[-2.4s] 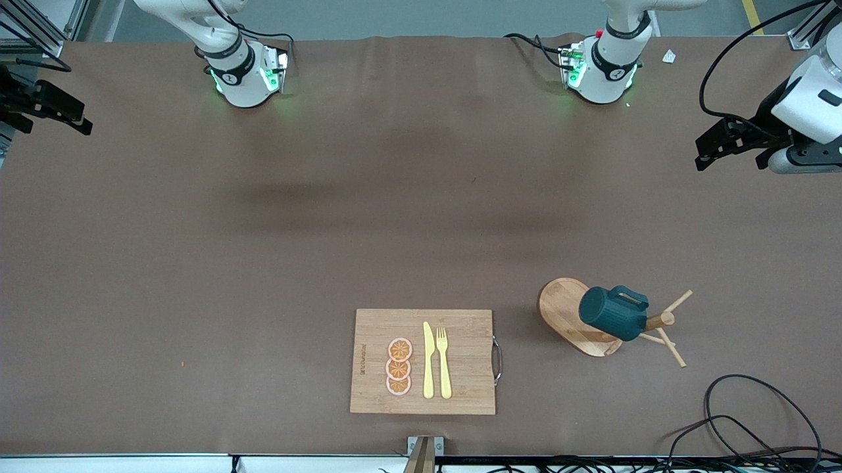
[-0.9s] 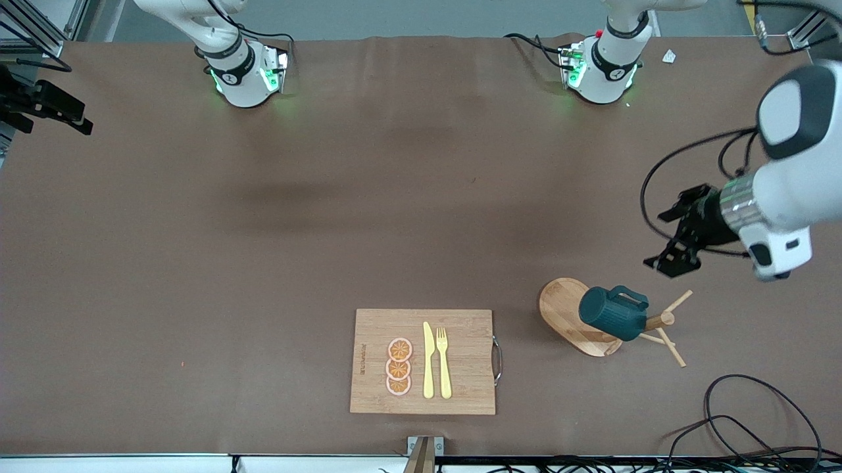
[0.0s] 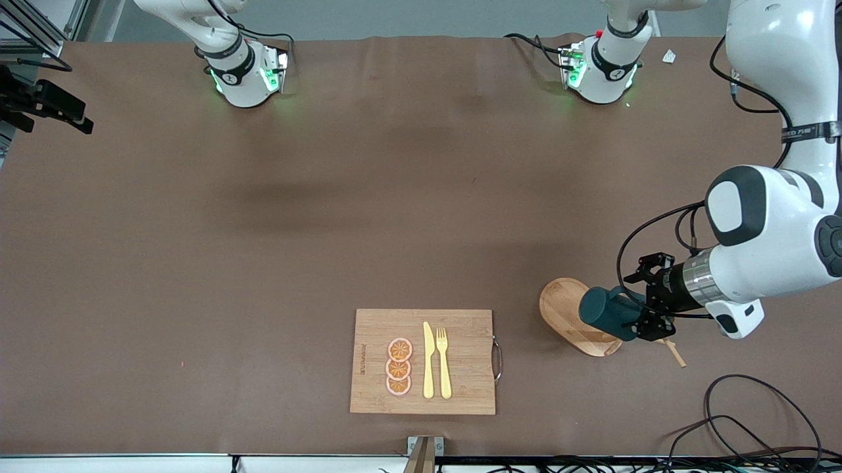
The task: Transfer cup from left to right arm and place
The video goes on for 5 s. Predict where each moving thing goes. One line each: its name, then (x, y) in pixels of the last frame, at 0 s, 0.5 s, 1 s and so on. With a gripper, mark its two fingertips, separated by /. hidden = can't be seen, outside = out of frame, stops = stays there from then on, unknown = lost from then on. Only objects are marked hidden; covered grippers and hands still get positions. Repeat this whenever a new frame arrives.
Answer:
dark teal mug: (613, 311) (613, 311) (613, 311) (600, 307) (560, 286) (486, 250) (435, 231) (392, 234) (379, 235) (379, 227) (381, 222)
robot's left gripper: (626, 326)/(627, 283) (609, 330)/(610, 287) (608, 328)/(611, 293) (599, 327)/(602, 291) (557, 307)/(562, 270) (467, 258)/(486, 228) (410, 229)/(439, 211) (369, 233)/(401, 225) (365, 232)/(394, 231) (366, 227)/(395, 225) (367, 219)/(400, 213)
robot's right gripper: (34, 127)/(90, 129) (34, 127)/(90, 129) (35, 128)/(90, 129) (39, 128)/(95, 129) (39, 128)/(94, 129) (34, 128)/(90, 129) (44, 145)/(98, 146) (65, 184)/(115, 186) (67, 208)/(114, 212) (88, 210)/(132, 218) (152, 201)/(192, 221)

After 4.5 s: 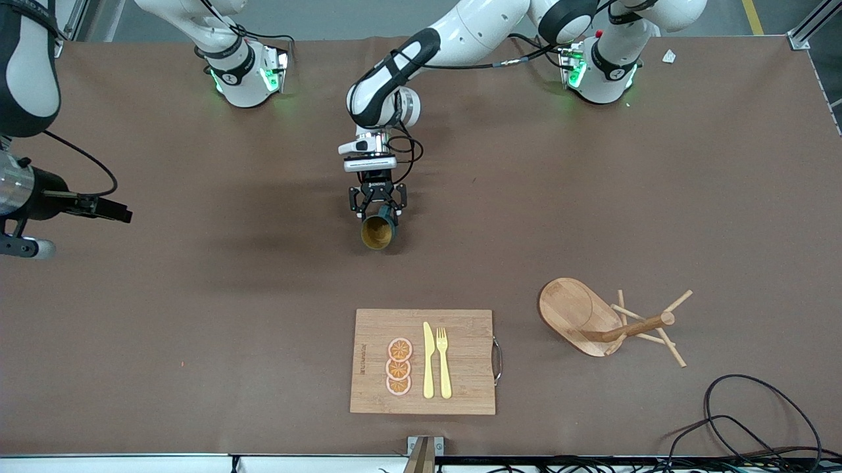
dark teal mug: (379, 227) (381, 222) (382, 219) (382, 219) (382, 219) (382, 219) (382, 219) (382, 219) (376, 220) (331, 227) (265, 235)
robot's left gripper: (366, 227)/(395, 226) (367, 220)/(399, 215) (365, 199)/(397, 185) (377, 206)/(414, 193) (430, 230)/(477, 222) (538, 241)/(592, 239) (617, 235)/(675, 240) (669, 219)/(727, 229) (720, 212)/(777, 217) (731, 188)/(790, 188) (723, 188)/(780, 185)
robot's right gripper: (84, 211)/(129, 218) (147, 202)/(187, 221) (198, 201)/(234, 223) (242, 206)/(277, 223) (295, 201)/(329, 214) (328, 197)/(360, 208) (344, 209)/(368, 217) (358, 213)/(374, 219) (365, 217)/(367, 217) (318, 233)/(320, 232) (250, 248)/(251, 246)

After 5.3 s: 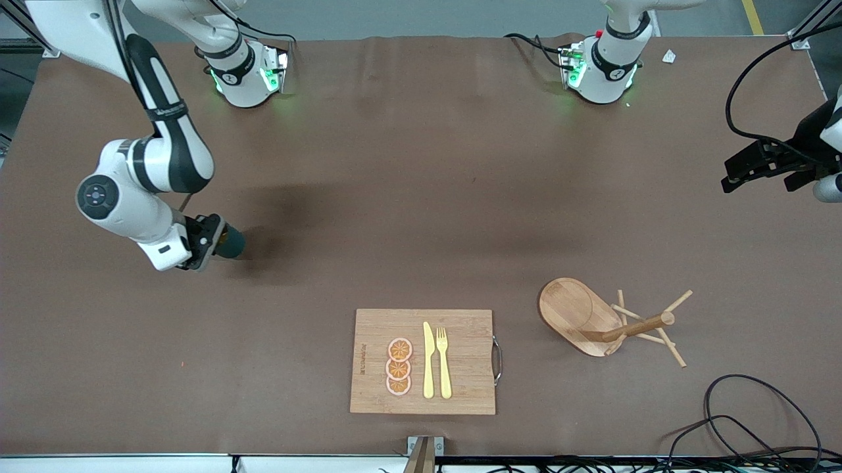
dark teal mug: (221, 239) (201, 238) stops
robot's right gripper: (211, 252)/(211, 251) (188, 250)/(188, 248) (189, 253)/(191, 245) (177, 256)/(191, 224) (141, 238)/(173, 210) (96, 222)/(140, 206) (73, 196)/(120, 197) (30, 179)/(85, 181) (39, 155)/(93, 155) (22, 129)/(79, 129) (27, 120)/(83, 120)

